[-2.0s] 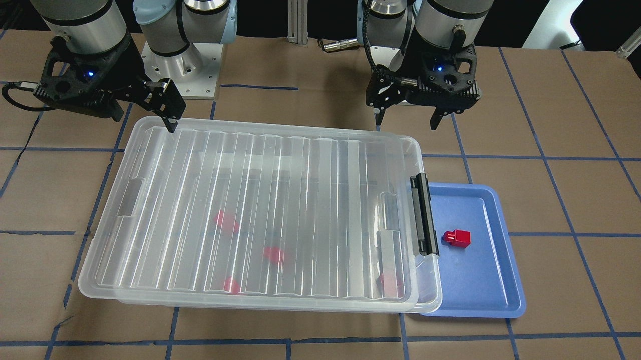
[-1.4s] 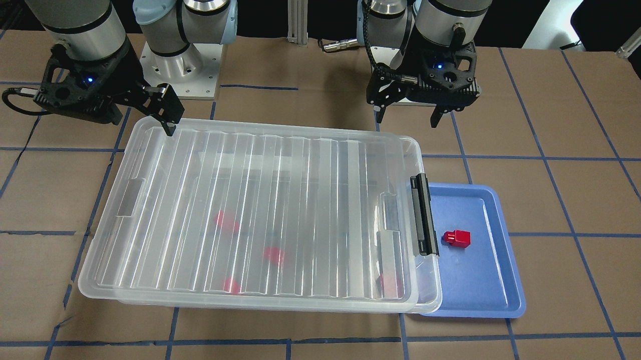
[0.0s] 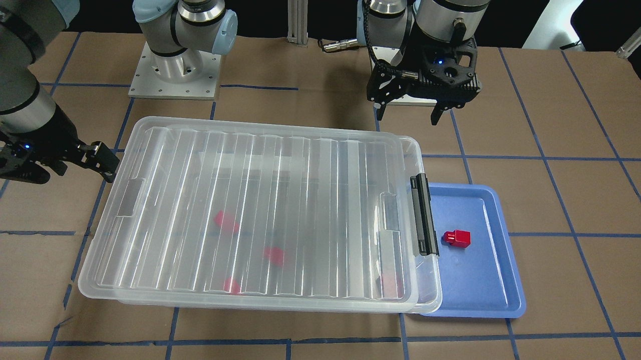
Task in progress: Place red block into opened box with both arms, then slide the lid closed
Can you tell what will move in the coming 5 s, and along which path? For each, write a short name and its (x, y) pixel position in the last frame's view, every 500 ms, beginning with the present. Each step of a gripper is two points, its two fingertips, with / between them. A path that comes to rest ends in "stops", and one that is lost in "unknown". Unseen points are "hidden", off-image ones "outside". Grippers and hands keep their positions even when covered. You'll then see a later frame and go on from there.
clear plastic box lid: (256, 213) (256, 213) (256, 213) (255, 213) (253, 214) (239, 213) (225, 211) (213, 211) (202, 210) (188, 209) (179, 208)
robot's left gripper: (430, 122)/(380, 118) (430, 122)/(380, 117) (430, 122)/(380, 117) (431, 123)/(382, 118) (465, 132)/(415, 126) (495, 152)/(448, 131) (497, 188)/(465, 154) (500, 219)/(481, 182) (485, 242)/(475, 205) (468, 258)/(463, 222) (460, 256)/(458, 224)
robot's right gripper: (110, 178)/(65, 171) (122, 185)/(79, 181) (127, 183)/(84, 181) (127, 180)/(83, 181) (124, 180)/(79, 182) (112, 180)/(67, 181) (99, 179)/(54, 180) (86, 179)/(42, 179) (79, 178)/(34, 178) (65, 175)/(19, 174) (56, 172)/(10, 172)

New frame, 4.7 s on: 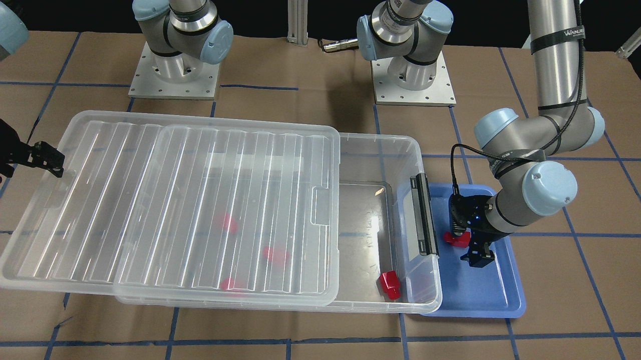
clear plastic box lid: (181, 208) (176, 208) (172, 208) (169, 208) (165, 208) (159, 208) stops
red block: (458, 239) (458, 239) (462, 234) (467, 225) (460, 215) (419, 201) (393, 200) (379, 210) (364, 219) (358, 225) (358, 230)
robot's left gripper: (462, 258)/(459, 223) (460, 255)/(458, 226) (461, 251)/(461, 237) (469, 247)/(468, 233) (476, 221)/(474, 207) (433, 206)/(431, 191) (393, 204)/(391, 189) (374, 220)/(372, 205) (365, 227)/(364, 213) (361, 234)/(361, 221) (360, 239)/(360, 224)
robot's right gripper: (59, 173)/(14, 173) (53, 172)/(6, 173) (50, 170)/(1, 174) (46, 172)/outside (40, 173)/outside (32, 174)/outside outside outside (14, 146)/outside (93, 152)/(44, 139) (149, 144)/(103, 128)

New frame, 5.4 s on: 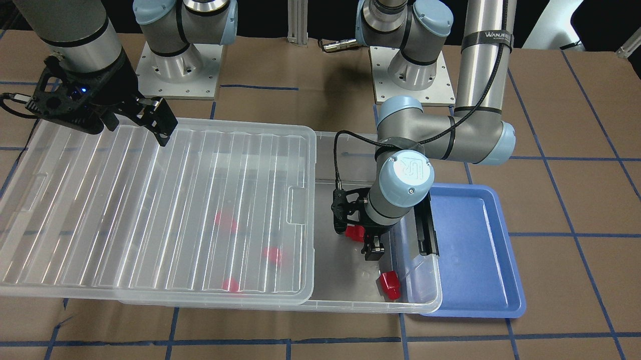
robot's left gripper: (363, 250)/(361, 216) (371, 237)/(367, 199) (380, 207)/(374, 163) (394, 163)/(383, 119) (417, 141)/(386, 103) (443, 122)/(392, 104) (456, 118)/(403, 116) (460, 125)/(409, 122) stops
robot's right gripper: (163, 142)/(117, 127) (166, 141)/(119, 129) (166, 141)/(118, 129) (143, 144)/(94, 133) (50, 151)/outside outside outside outside (7, 168)/outside (15, 167)/outside (24, 167)/outside

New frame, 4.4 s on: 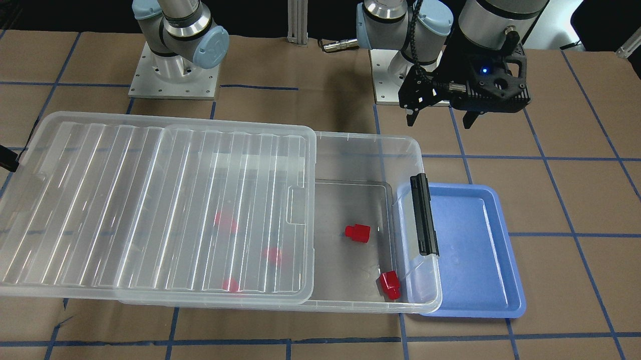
clear plastic box lid: (156, 208) (163, 208) (169, 209) (177, 209) (189, 211) (200, 212) (209, 212) (224, 213) (237, 213) (250, 214) (258, 214)
robot's right gripper: (13, 167)/outside (22, 167)/outside (33, 166)/outside (45, 165)/(4, 160) (55, 167)/(12, 164) (64, 169)/(21, 167) (73, 171)/(29, 170) (84, 172)/(40, 173) (96, 173)/(52, 174) (110, 174)/(66, 176) (115, 174)/(72, 176)

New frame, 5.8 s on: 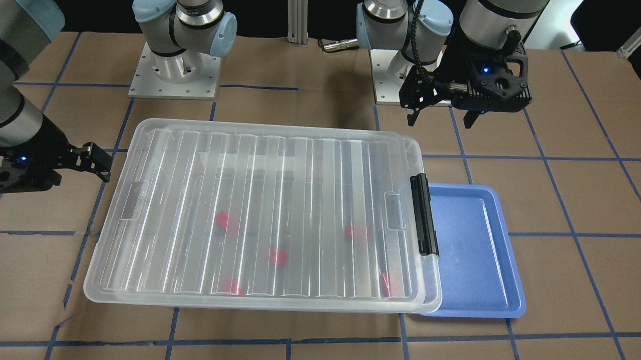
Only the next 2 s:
robot's right gripper: (107, 177)/(62, 180) (82, 166)/(31, 164) (142, 147)/(91, 140) (171, 133)/(120, 126) (172, 132)/(121, 124)

